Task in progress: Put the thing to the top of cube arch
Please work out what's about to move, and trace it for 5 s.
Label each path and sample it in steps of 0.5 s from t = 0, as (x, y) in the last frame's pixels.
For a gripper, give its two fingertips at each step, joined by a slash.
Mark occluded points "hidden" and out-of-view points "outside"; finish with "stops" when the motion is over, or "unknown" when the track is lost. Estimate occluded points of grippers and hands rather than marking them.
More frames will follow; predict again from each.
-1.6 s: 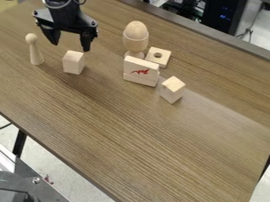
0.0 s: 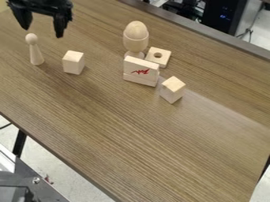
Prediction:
wooden pawn figure: (35, 50) (34, 50) (34, 50) (37, 51) (43, 52) (58, 45) (70, 40) (75, 42) (75, 43) (72, 43) (73, 44)
black robot gripper: (26, 29)/(59, 37) (23, 34)/(50, 40) (19, 39)/(40, 43) (23, 42)/(40, 45) (31, 43)/(45, 46) (47, 36)/(61, 39) (60, 32)/(74, 35) (64, 34)/(79, 37) (64, 35)/(78, 38) (61, 34)/(76, 38) (61, 35)/(76, 39)

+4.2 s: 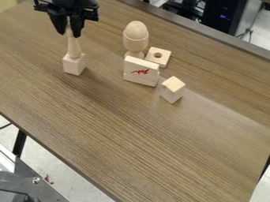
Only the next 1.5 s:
black robot gripper: (62, 34)/(77, 37) (61, 35)/(76, 38) (62, 36)/(76, 39) (55, 35)/(83, 40)

